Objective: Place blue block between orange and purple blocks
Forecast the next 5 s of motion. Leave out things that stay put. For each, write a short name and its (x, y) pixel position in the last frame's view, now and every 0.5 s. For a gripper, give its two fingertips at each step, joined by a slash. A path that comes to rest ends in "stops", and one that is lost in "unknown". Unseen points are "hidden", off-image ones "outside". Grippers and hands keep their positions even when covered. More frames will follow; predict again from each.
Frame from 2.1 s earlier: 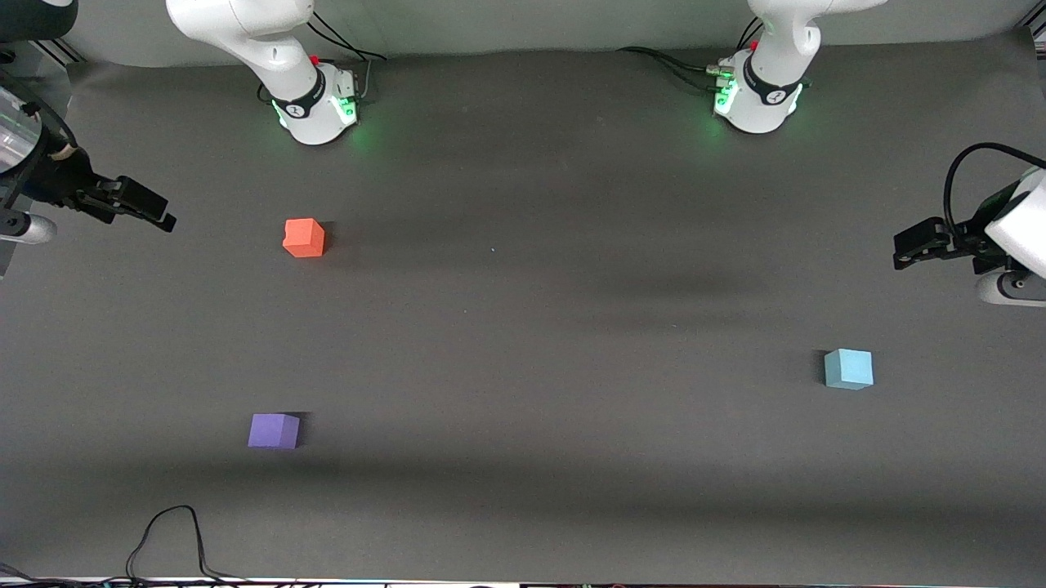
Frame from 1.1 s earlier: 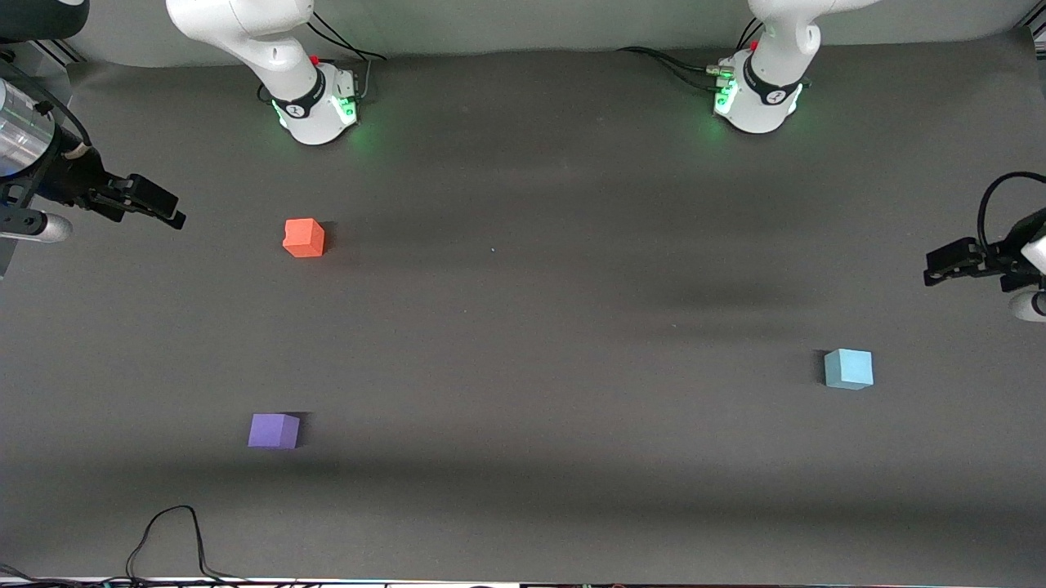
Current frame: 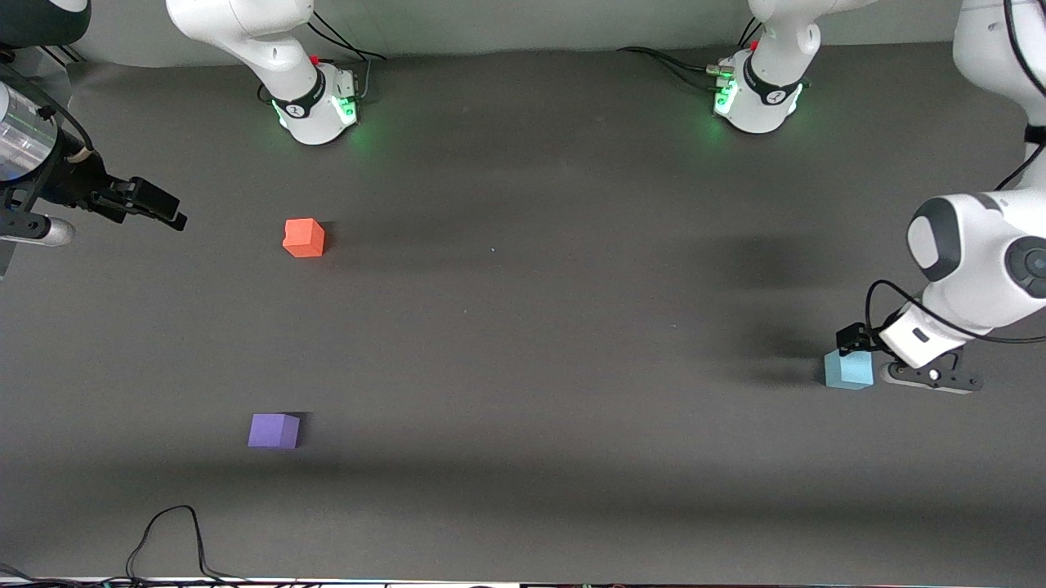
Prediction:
light blue block: (848, 369) (846, 369) (844, 369) (843, 369) (864, 360) (829, 333) hidden hidden hidden (499, 289) (499, 289)
robot's left gripper: (844, 352)/(895, 359) (830, 368)/(877, 374) (823, 372)/(868, 378) (831, 375)/(858, 379) (866, 366)/(895, 370) (814, 341)/(848, 342) (612, 297)/(644, 294) (492, 272)/(519, 269) (483, 286)/(506, 283) (486, 296)/(510, 294) (480, 296)/(523, 290)
robot's right gripper: (126, 217)/(181, 224) (126, 218)/(181, 225) (124, 218)/(179, 225) (126, 219)/(180, 227) (128, 221)/(183, 228) (128, 221)/(183, 228) (126, 223)/(180, 230) (124, 225)/(179, 233) (126, 227)/(180, 235) (136, 234)/(190, 241) (165, 238)/(221, 243)

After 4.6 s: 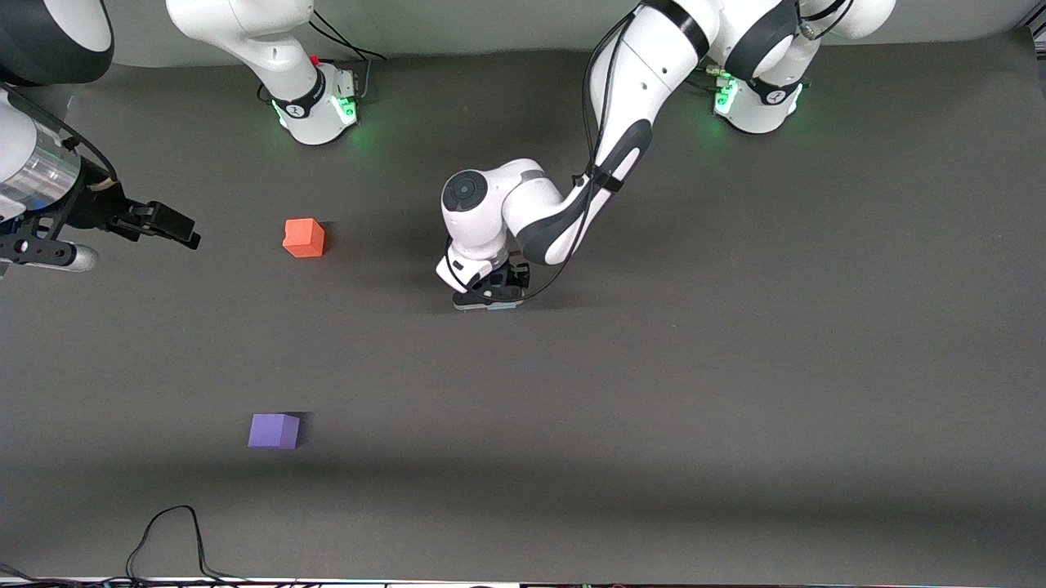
light blue block: (499, 289) (499, 289) (499, 289) (499, 289) (499, 289) (490, 295) (476, 305) (362, 315) (294, 320) stops
robot's left gripper: (484, 297)/(512, 294) (484, 293)/(530, 287) (624, 325)/(681, 318) (815, 316)/(875, 316) (891, 274)/(956, 274) (897, 246)/(968, 246) (890, 249)/(961, 250) stops
robot's right gripper: (141, 235)/(195, 243) (186, 239)/(242, 242) (337, 251)/(392, 249) (436, 279)/(483, 279) (474, 292)/(516, 294) (484, 285)/(517, 286) (464, 298)/(488, 300) (345, 311)/(371, 314) (272, 314)/(295, 316) (279, 316)/(301, 319) (269, 316)/(306, 320)

